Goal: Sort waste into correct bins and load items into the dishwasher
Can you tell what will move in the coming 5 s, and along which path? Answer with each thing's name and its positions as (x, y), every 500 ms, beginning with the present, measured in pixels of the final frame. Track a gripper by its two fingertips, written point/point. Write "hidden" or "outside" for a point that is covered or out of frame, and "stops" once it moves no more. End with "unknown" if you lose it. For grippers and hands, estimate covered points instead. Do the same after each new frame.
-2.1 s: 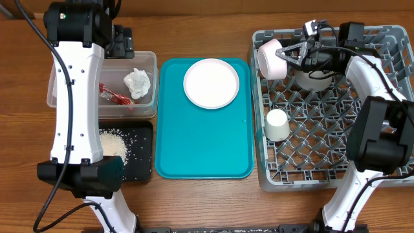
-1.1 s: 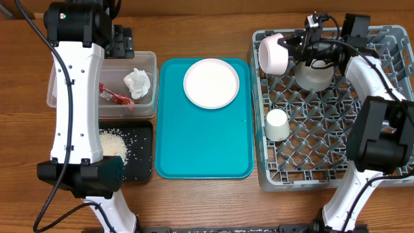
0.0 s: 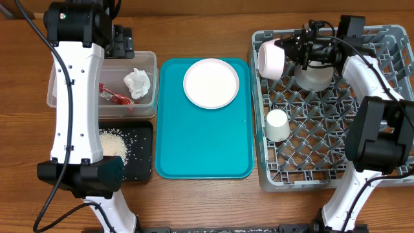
pink bowl: (271, 60) (276, 66) (281, 72) stops
pale pink plate: (212, 83) (212, 83) (212, 83) (212, 83) (212, 83) (212, 83) (212, 83) (212, 83) (212, 83) (211, 85) (208, 95)
robot's right gripper: (275, 46)/(275, 46) (289, 40)/(288, 48) (314, 33)/(314, 40) (305, 48)/(309, 50) (289, 68)/(290, 68) (293, 74)/(293, 74) (261, 56)/(265, 57) (214, 75)/(227, 73) (221, 85)/(235, 84) (213, 94)/(227, 93) (199, 118)/(214, 116)

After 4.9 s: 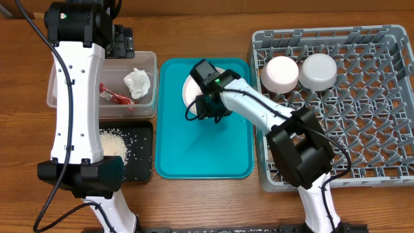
pale pink plate: (210, 92) (201, 106) (199, 109) (200, 109) (200, 109) (200, 109) (200, 109) (201, 109) (243, 103) (303, 94) (336, 99)
robot's right gripper: (203, 113)/(218, 112) (185, 130)/(199, 128) (202, 104)/(223, 102) (222, 99)/(234, 99) (221, 98)/(231, 98) (221, 104)/(230, 103) (225, 107)/(231, 106) (227, 106)/(228, 106) (256, 86)/(256, 86) (344, 81)/(344, 81) (388, 85)/(388, 85)

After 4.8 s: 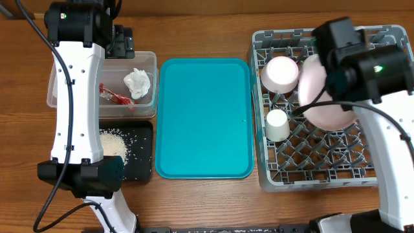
pale pink plate: (331, 93) (345, 107) (329, 105) (320, 104) stops
robot's right gripper: (370, 82)/(371, 82) (379, 93)/(379, 93) (357, 93)/(357, 93) (340, 89)/(354, 87) (322, 72)/(353, 69) (268, 54)/(298, 52) (265, 55)/(294, 53) (267, 53)/(297, 50) (302, 59)/(345, 46) (340, 145)/(393, 127) (310, 157)/(352, 142)

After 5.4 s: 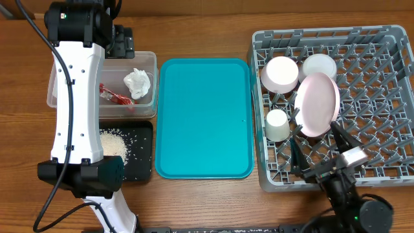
robot's left gripper: (81, 50)/(122, 49) (81, 50)/(122, 49) (81, 50)/(122, 49) (81, 50)/(122, 49) (81, 50)/(122, 49) (81, 50)/(122, 49) (81, 50)/(122, 49) (47, 50)/(98, 44) (9, 80)/(71, 67) (56, 134)/(107, 127) (99, 120)/(139, 118)
robot's right gripper: (292, 137)/(330, 122) (286, 135)/(321, 122) (282, 137)/(314, 128) (282, 138)/(315, 128) (288, 134)/(321, 129) stops

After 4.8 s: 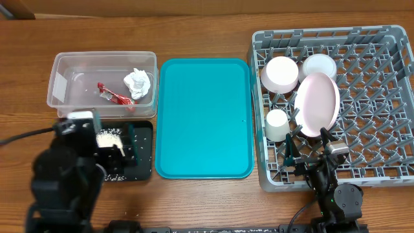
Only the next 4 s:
robot's left gripper: (88, 126)/(131, 123) (114, 124)/(150, 126) (116, 133)/(150, 133) (114, 137)/(148, 137) stops

